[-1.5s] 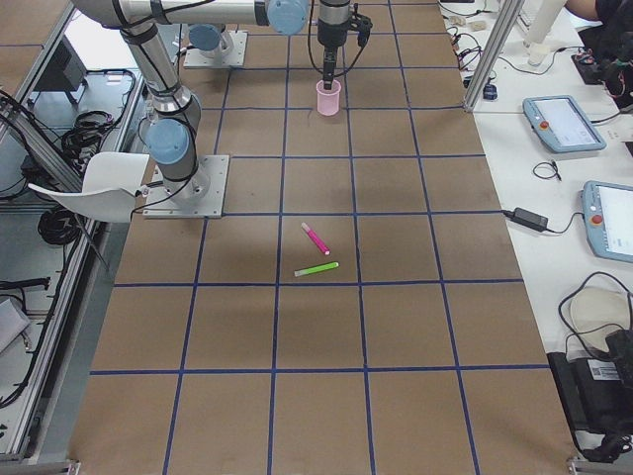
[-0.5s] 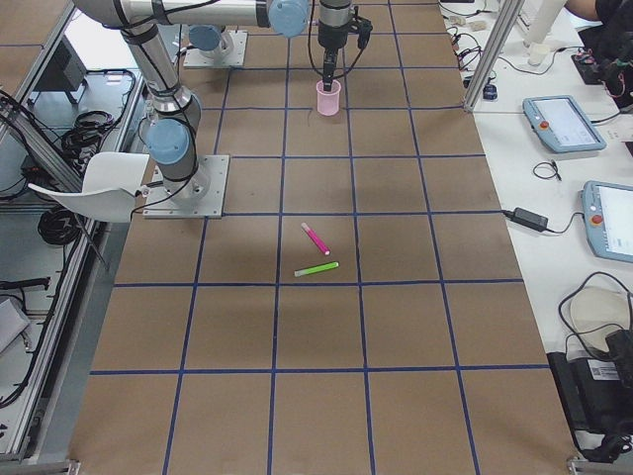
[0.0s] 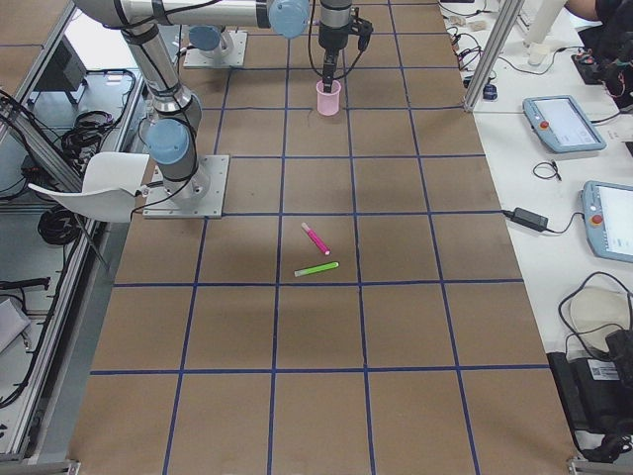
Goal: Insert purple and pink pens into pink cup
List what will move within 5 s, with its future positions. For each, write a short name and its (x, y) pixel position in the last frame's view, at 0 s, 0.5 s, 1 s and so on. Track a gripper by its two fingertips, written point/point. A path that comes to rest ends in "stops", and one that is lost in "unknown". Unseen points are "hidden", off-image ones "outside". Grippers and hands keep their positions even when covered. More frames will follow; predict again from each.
pink pen: (315, 238) (315, 238) (315, 238) (315, 238) (315, 238) (315, 238) (315, 238) (317, 239) (319, 240) (325, 225) (346, 155)
robot's left gripper: outside outside outside outside outside outside outside/(326, 9) (325, 6)/(325, 16) (325, 11)/(322, 21) (324, 16)/(321, 25) (325, 18)/(322, 27)
robot's right gripper: (334, 77)/(326, 96) (344, 115)/(327, 133) (348, 175)/(328, 193) (343, 212)/(323, 231) (344, 229)/(325, 247) (338, 235)/(320, 250) (329, 238)/(313, 252) (320, 247)/(314, 252) (324, 247)/(321, 250) (349, 226)/(345, 230) (373, 157)/(370, 161)

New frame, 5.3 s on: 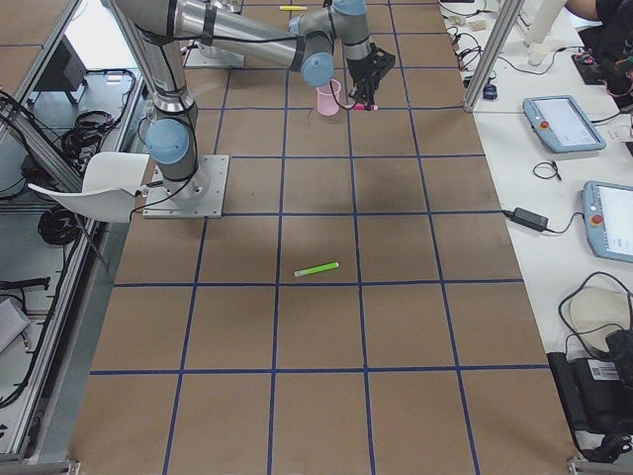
pink pen: (360, 107) (346, 94) (332, 82) (331, 81) (333, 83) (330, 94) stops
robot's left gripper: (324, 22)/(323, 26) (325, 22)/(324, 24) (329, 17)/(328, 19) (332, 15)/(331, 17) (338, 14)/(337, 15) (345, 13)/(344, 14) (348, 12)/(347, 13) (349, 19)/(348, 20) (344, 35)/(342, 36) (346, 50)/(343, 51) (347, 62)/(344, 64)
robot's right gripper: (372, 112)/(369, 115) (353, 79)/(350, 82) (341, 71)/(338, 73) (339, 73)/(336, 76) (343, 75)/(340, 77) (342, 66)/(332, 75) (348, 59)/(336, 71) (356, 69)/(348, 84) (350, 75)/(343, 93) (338, 76)/(336, 95) (336, 76)/(336, 96)

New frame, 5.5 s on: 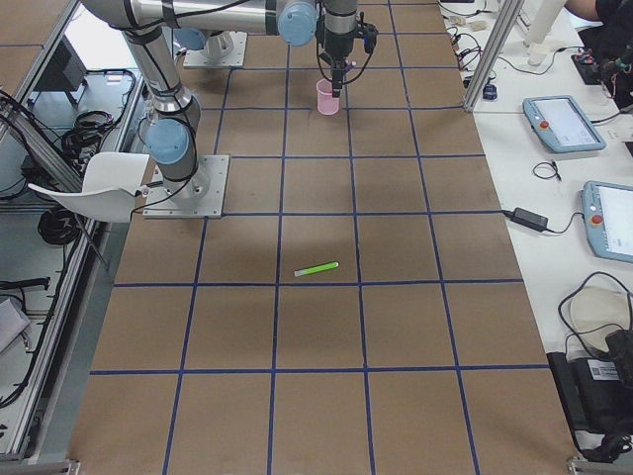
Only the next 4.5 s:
purple pen: (342, 71) (337, 80) (331, 90) (328, 94) stops
robot's left gripper: (347, 70)/(344, 72) (346, 76)/(343, 78) (341, 79)/(338, 80) (340, 79)/(336, 82) (347, 69)/(334, 77) (359, 48)/(349, 58) (352, 6)/(347, 15) outside outside outside

